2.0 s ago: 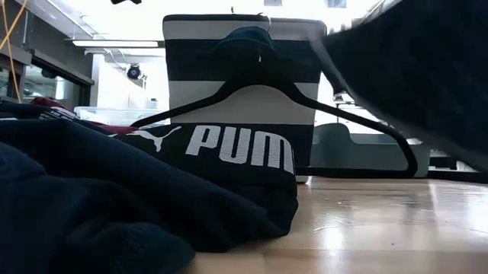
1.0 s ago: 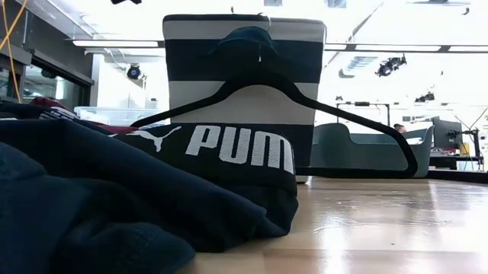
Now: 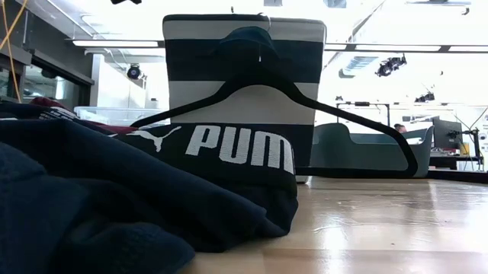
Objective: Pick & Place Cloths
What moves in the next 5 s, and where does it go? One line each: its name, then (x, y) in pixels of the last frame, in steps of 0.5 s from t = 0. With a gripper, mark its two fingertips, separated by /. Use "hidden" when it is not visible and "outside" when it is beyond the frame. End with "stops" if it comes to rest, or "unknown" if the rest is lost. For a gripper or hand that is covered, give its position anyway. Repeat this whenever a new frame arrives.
robot's right gripper: outside outside outside (258, 62)/(259, 64) (260, 75)/(264, 79) (262, 62)/(268, 70) (283, 21)/(288, 34) outside/(322, 6) outside/(347, 7) outside/(373, 2) outside

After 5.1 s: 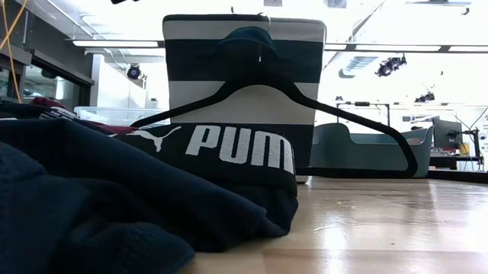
gray sock: hidden hidden hidden hidden hidden hidden hidden hidden (80, 40) (188, 2) hidden
robot's left gripper: outside outside (104, 23)/(104, 21) (91, 48)/(93, 37) (46, 84)/(47, 75) (18, 117)/(21, 111) (10, 128)/(12, 122) (7, 114)/(8, 114) (68, 32)/(68, 32) outside outside

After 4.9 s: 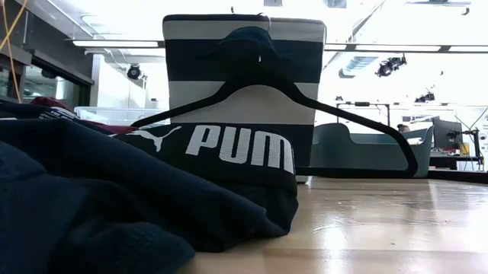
gray sock: hidden hidden hidden hidden hidden hidden hidden (339, 23) (369, 75) hidden hidden
robot's right gripper: outside outside outside outside outside outside outside (331, 18)/(331, 18) (367, 76)/(367, 76) (366, 105)/(366, 105) (364, 110)/(370, 110)

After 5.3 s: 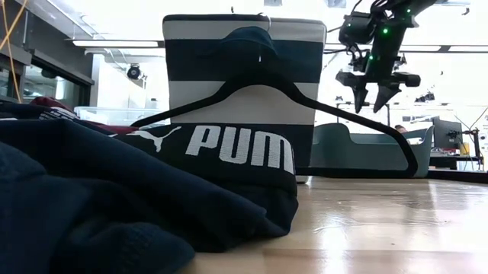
navy Puma boxer briefs: (130, 192) (130, 192) (130, 192) (130, 192) (130, 192) (130, 192) (130, 192) (124, 178) (120, 146) (151, 84) (199, 22)
robot's right gripper: (358, 110)/(374, 110) (351, 87)/(367, 94) (350, 53)/(363, 66) (352, 41)/(362, 57) (355, 35)/(364, 52) stops

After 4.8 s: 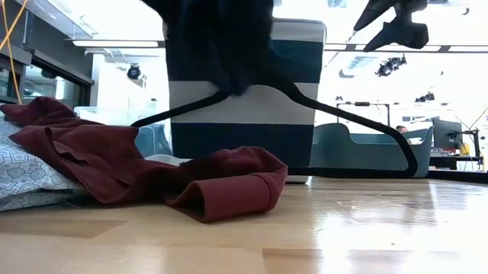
navy Puma boxer briefs: (215, 27) (175, 16) (164, 13) (152, 38) (147, 62) (140, 84) (140, 106) (140, 123) (140, 133) (140, 136) (140, 137)
robot's left gripper: outside outside outside outside outside (155, 10)/(155, 10) (153, 56)/(153, 56) (143, 88)/(143, 88) (140, 109)/(140, 109) (143, 101)/(151, 99) (150, 99)/(162, 96)
robot's right gripper: (357, 32)/(365, 50) (356, 31)/(364, 50) (356, 31)/(364, 50) (349, 4)/(348, 27) outside/(348, 19) stops

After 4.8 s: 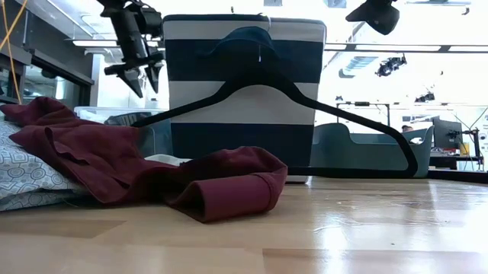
robot's left gripper: (146, 89)/(161, 86) (165, 105)/(168, 104) (154, 124)/(154, 124) (152, 128)/(152, 128) (148, 88)/(158, 85) (140, 41)/(148, 34) (137, 25)/(146, 16) (133, 31)/(143, 19) (136, 61)/(148, 50) (120, 96)/(136, 84) (126, 128)/(141, 128)

